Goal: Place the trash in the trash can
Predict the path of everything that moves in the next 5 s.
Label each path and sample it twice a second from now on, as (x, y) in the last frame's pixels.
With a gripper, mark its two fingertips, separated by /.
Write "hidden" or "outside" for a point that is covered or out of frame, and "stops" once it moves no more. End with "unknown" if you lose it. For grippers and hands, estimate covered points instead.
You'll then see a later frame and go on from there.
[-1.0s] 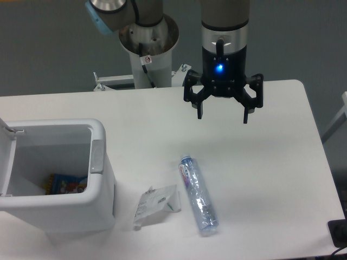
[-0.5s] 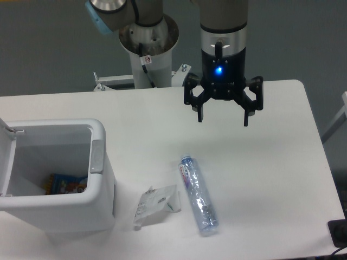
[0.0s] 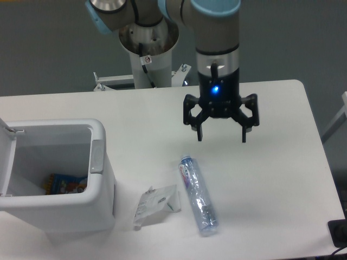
crumpled white wrapper: (156, 205) (156, 205) (156, 205) (156, 206) (156, 207) (171, 230) (194, 224) (111, 189) (77, 178) (81, 185) (81, 185)
gripper: (243, 138)/(202, 137) (215, 159)/(181, 152) (189, 192)/(163, 177) (182, 199)/(157, 184) (167, 197)/(165, 196) (170, 206)/(170, 206) (196, 208)/(196, 208) (141, 157)/(141, 157) (74, 140)/(46, 132) (96, 129)/(47, 118) (215, 175)/(177, 178)

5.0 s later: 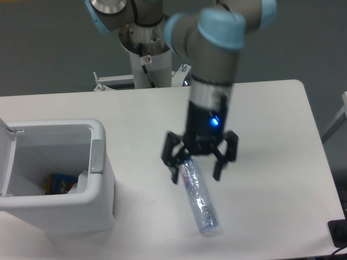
clear plastic bottle: (198, 196) (198, 196) (198, 196) (198, 196) (198, 196) (198, 197) (199, 201) (199, 209) (158, 183) (66, 166) (56, 178)
gripper: (215, 175)/(177, 178) (227, 205)/(194, 210) (222, 215)/(192, 221) (222, 214)/(192, 219) (214, 213)/(187, 217) (211, 214)/(193, 217) (213, 215)/(195, 218) (221, 233)/(199, 237) (189, 199)/(157, 197) (66, 189)/(32, 179) (45, 194)/(5, 177)

